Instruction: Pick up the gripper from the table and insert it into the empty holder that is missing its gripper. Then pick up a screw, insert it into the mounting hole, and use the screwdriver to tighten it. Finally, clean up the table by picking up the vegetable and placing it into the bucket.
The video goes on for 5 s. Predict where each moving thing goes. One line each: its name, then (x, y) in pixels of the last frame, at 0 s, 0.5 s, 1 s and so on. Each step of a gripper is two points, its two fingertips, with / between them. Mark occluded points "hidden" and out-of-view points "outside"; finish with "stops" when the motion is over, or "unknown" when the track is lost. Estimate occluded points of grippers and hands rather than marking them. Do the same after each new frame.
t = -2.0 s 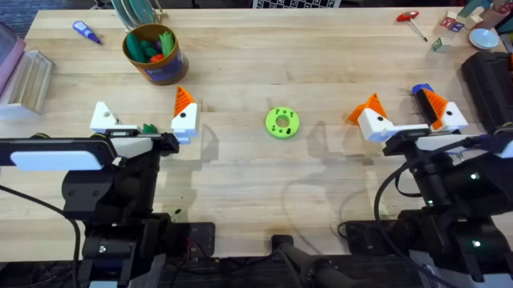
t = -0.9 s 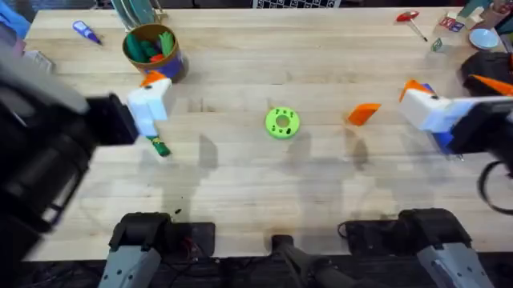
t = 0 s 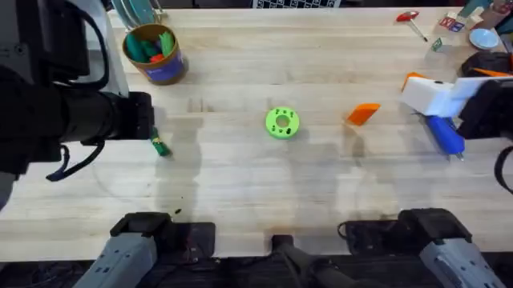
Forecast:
left gripper: (60, 108)/(144, 108) (95, 78)/(194, 78) (144, 48)/(249, 63) (168, 18)/(266, 55) (188, 74)/(267, 107) (199, 100)/(268, 131) (202, 106)/(268, 135) (204, 107)/(268, 137) (209, 109)/(271, 143) (213, 111)/(274, 149) (215, 111)/(276, 151)
right gripper: (406, 78)/(470, 70) (406, 78)/(470, 70) (406, 78)/(470, 70) (406, 78)/(470, 70) (406, 78)/(470, 70) (406, 78)/(470, 70) (406, 78)/(470, 70) (404, 79)/(468, 71) (399, 85)/(459, 77) (375, 97)/(427, 92) (352, 114)/(395, 102)

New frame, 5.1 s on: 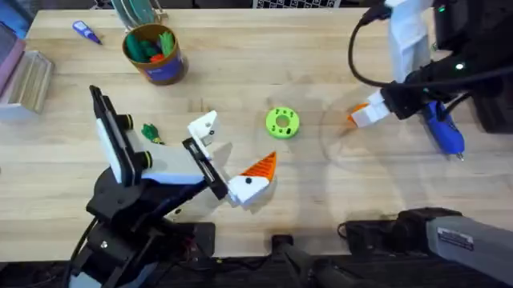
orange gripper finger: (363, 114) (363, 114) (366, 109) (382, 78) (336, 95) (301, 101) (279, 113) (260, 128) (244, 138) (230, 132) (224, 128)
left gripper: (215, 111)/(276, 151) (215, 111)/(276, 151) (215, 111)/(276, 151) (215, 111)/(276, 151) (215, 111)/(276, 151) (215, 111)/(276, 151) (221, 115)/(279, 161) (229, 120)/(283, 172) (231, 121)/(283, 174) (224, 116)/(280, 166) (220, 114)/(278, 159)
right gripper: (350, 118)/(390, 102) (352, 119)/(384, 105) (361, 113)/(374, 106) (386, 80)/(392, 75) (340, 99)/(343, 95) (305, 104)/(307, 105) (286, 112)/(287, 115) (268, 123)/(269, 127) (253, 132)/(255, 136) (237, 124)/(239, 129) (231, 120)/(234, 126)

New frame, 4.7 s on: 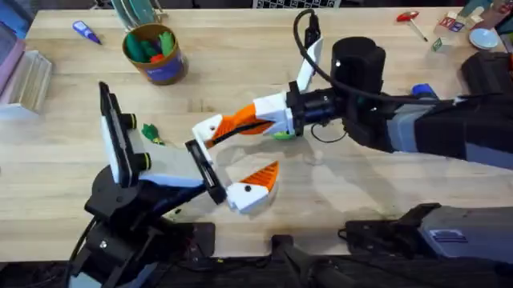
orange gripper finger: (225, 129) (224, 128) (224, 129) (231, 133) (235, 136) stops
left gripper: (221, 114)/(278, 161) (220, 114)/(277, 158) (221, 114)/(278, 160) (245, 125)/(281, 169) (260, 132)/(283, 175) stops
right gripper: (232, 121)/(235, 126) (231, 120)/(233, 126) (229, 118)/(236, 128) (228, 119)/(241, 130) (236, 109)/(250, 122) (260, 90)/(274, 104) (275, 99)/(298, 104) (275, 121)/(299, 118) (280, 130)/(299, 123) (285, 133)/(296, 128) (290, 131)/(294, 129)

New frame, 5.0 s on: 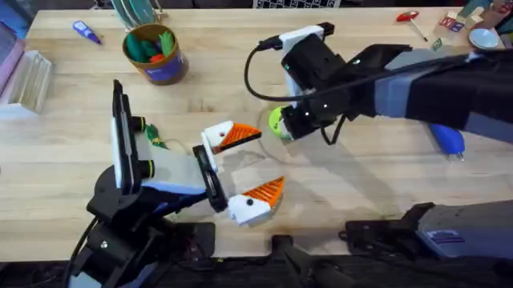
right gripper: (290, 131)/(294, 129) (289, 101)/(293, 99) (266, 95)/(270, 93) (229, 118)/(233, 117) (223, 126)/(227, 124) (220, 130)/(224, 129) (220, 132)/(224, 131) (220, 134)/(224, 132) stops

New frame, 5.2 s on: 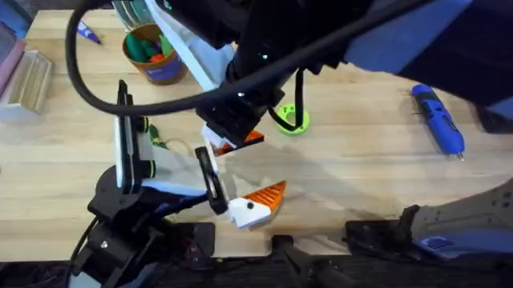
orange gripper finger: (239, 139) (238, 138) (238, 137) (238, 137) (239, 139) (246, 150) (249, 156) stops
small black screw: hidden hidden hidden hidden (224, 137) (229, 149) (232, 157) stops
left gripper: (265, 138)/(286, 180) (263, 135)/(285, 178) (263, 135)/(285, 178) (263, 135)/(285, 178) (264, 137)/(284, 176) (269, 147)/(277, 163) (273, 154)/(273, 156) stops
right gripper: (222, 138)/(227, 134) (215, 144)/(230, 122) (253, 149)/(268, 124) (290, 155)/(307, 127) (319, 158)/(337, 129) (313, 153)/(332, 127) (326, 129)/(353, 113) (367, 99)/(406, 94) (406, 102)/(447, 95) (414, 107)/(454, 97) (409, 112)/(442, 102)

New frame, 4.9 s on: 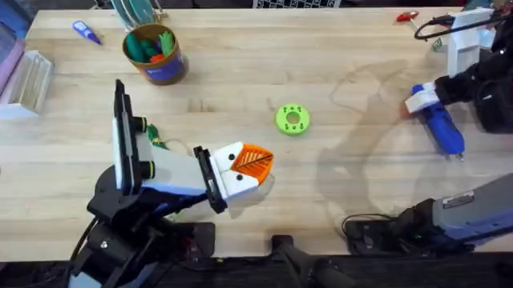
blue electric screwdriver: (439, 121) (436, 122) (426, 92) (416, 62) (406, 33) (346, 42) (285, 51) (252, 57) (229, 62) (226, 65) (224, 68)
right gripper: (407, 113)/(443, 102) (414, 110)/(436, 103) (411, 75)/(434, 70) (407, 40)/(432, 37) (403, 5)/(430, 3) (337, 16)/(365, 5) (271, 28)/(300, 8) (232, 44)/(261, 18) (205, 59)/(232, 30) (202, 62)/(229, 33) (200, 66)/(227, 37)

